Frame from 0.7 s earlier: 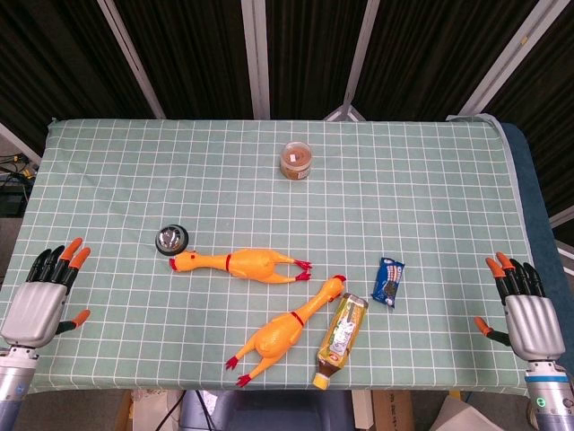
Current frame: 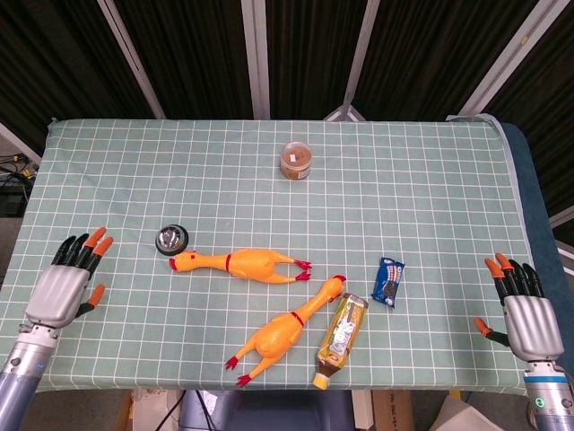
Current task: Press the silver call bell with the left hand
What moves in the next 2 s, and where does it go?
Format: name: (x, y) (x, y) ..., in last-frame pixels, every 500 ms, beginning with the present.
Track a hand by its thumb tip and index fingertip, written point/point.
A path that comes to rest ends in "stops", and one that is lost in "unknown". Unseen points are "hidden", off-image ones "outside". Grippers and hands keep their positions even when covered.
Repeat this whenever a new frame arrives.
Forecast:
left hand: (102, 286)/(111, 238) (146, 265)/(162, 225) (155, 267)/(171, 228) (157, 266)/(173, 229) (158, 249)/(171, 205)

